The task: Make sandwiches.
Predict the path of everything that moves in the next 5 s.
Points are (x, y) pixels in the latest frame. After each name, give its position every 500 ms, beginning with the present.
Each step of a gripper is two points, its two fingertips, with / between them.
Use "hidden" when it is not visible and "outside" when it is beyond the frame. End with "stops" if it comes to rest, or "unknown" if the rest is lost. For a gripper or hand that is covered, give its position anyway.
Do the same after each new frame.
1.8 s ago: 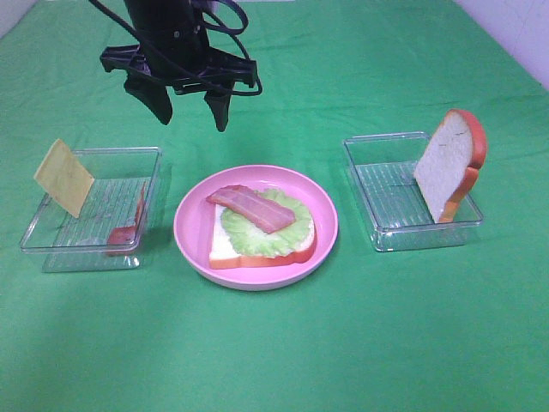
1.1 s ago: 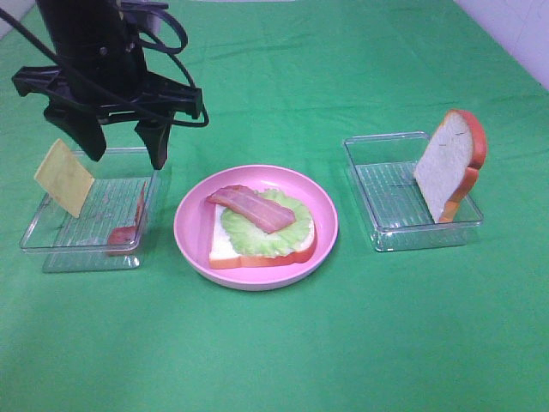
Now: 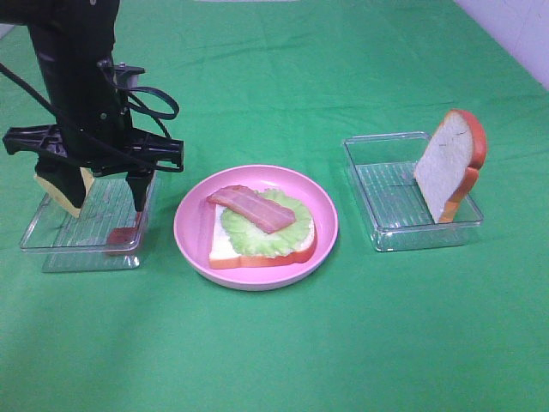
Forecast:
bacon strip: (130, 223) (130, 223) (130, 223) (130, 223) (130, 223) (128, 223) (185, 152) (271, 104) (316, 136) (313, 186) (277, 200)
left gripper: (78, 208)/(140, 212) (93, 204)/(153, 205) (94, 207)/(152, 209) (99, 216)/(145, 218) (118, 210)/(139, 212) (130, 204)/(138, 204) (172, 133)/(179, 132) (254, 83)/(262, 78) (299, 120)/(306, 115) (291, 172)/(298, 168) (246, 187)/(252, 185)

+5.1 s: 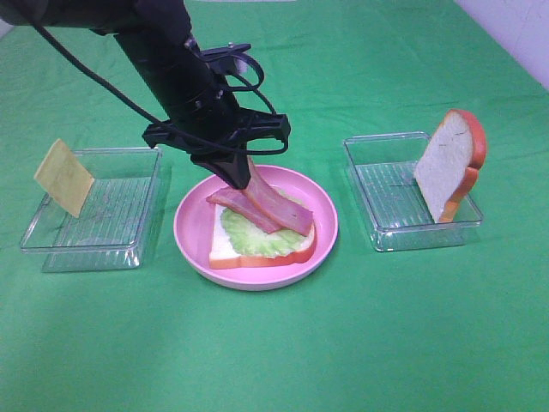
bacon strip: (272, 201) (257, 211) (251, 218) stops
left gripper: (240, 188)/(246, 186) (216, 189)/(238, 190) (195, 177)/(250, 180) (124, 118)/(187, 128) (37, 101)/(105, 103) (0, 103)/(52, 103) (0, 141)/(44, 138) (3, 175)/(54, 169) (13, 179)/(60, 172) (26, 173)/(53, 170) (36, 171)/(47, 169)

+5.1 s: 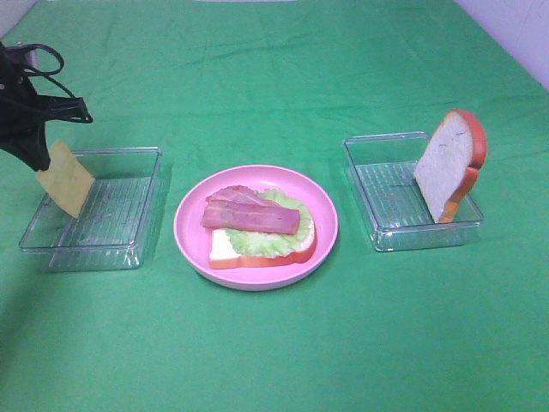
yellow cheese slice: (65, 178) (65, 169) (92, 153) (183, 127) (275, 136) (292, 184) (268, 205) (262, 215) stops
left gripper: (39, 171)/(45, 169) (43, 161)/(49, 159) (76, 137)/(83, 135) (166, 113)/(173, 109) (257, 128)/(264, 124) (272, 176)/(279, 173) (237, 195)/(255, 192) (207, 173)/(250, 171) (140, 95)/(202, 97) (36, 38)/(81, 41) outside

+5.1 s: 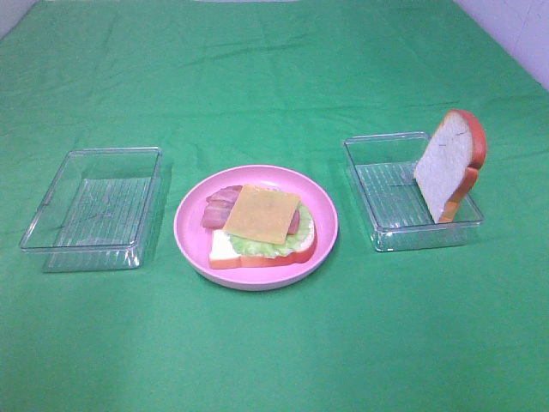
white bread slice: (449, 165) (449, 165) (449, 165) (449, 165) (449, 165) (446, 165) (442, 165) (431, 119) (343, 116) (261, 143) (233, 164)
right gripper: outside outside (465, 159)/(543, 154) (441, 129)/(510, 119) (454, 107)/(512, 112) (451, 130)/(492, 131) (449, 152)/(472, 150) (444, 108)/(466, 109) (362, 101)/(382, 112) (282, 127)/(298, 144) (255, 148)/(270, 166)

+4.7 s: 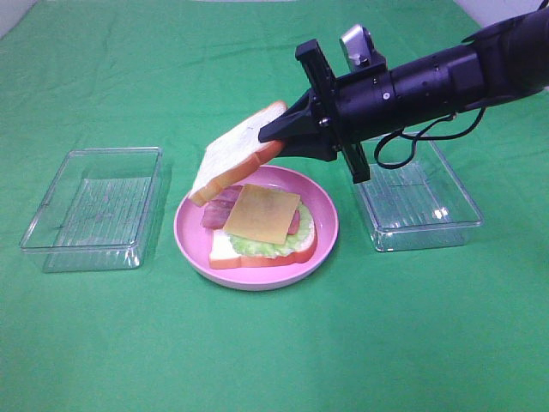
white bread slice: (239, 152) (230, 170) (226, 178) (232, 191) (238, 204) (244, 211) stops
right gripper: (260, 136)/(274, 154) (253, 153)/(267, 172) (244, 167)/(259, 186) (245, 175)/(268, 203) (245, 183)/(277, 220) (269, 193)/(316, 225) (377, 211)/(426, 232) (512, 233)/(547, 259) outside outside outside

